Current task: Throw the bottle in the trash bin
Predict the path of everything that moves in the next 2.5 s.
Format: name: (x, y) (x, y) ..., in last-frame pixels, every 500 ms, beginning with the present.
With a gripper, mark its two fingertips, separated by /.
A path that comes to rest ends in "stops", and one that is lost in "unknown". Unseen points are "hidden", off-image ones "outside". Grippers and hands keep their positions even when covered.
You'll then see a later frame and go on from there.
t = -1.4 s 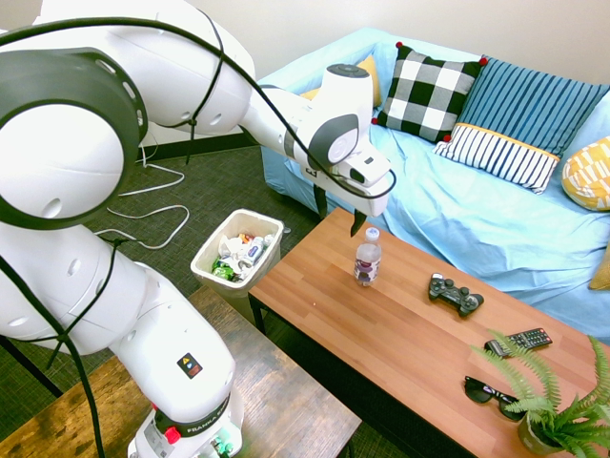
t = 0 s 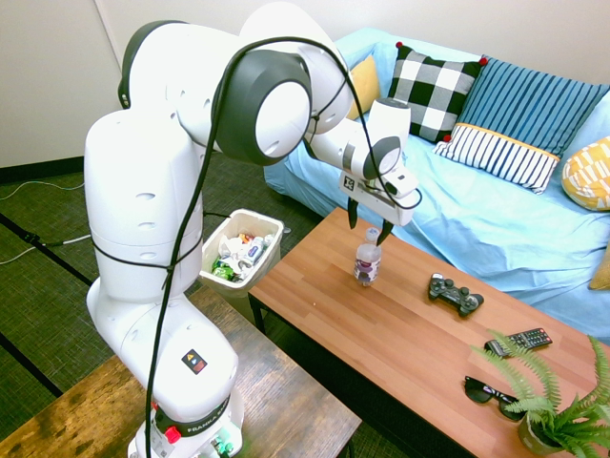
clear plastic bottle with purple label: (368, 259) (368, 258) (367, 257) (352, 250) (307, 232) (261, 213)
robot gripper: (353, 229)/(377, 245) (356, 232)/(375, 245) (358, 235)/(372, 244) (344, 231)/(355, 238) (295, 214)/(306, 219) (247, 197)/(258, 200)

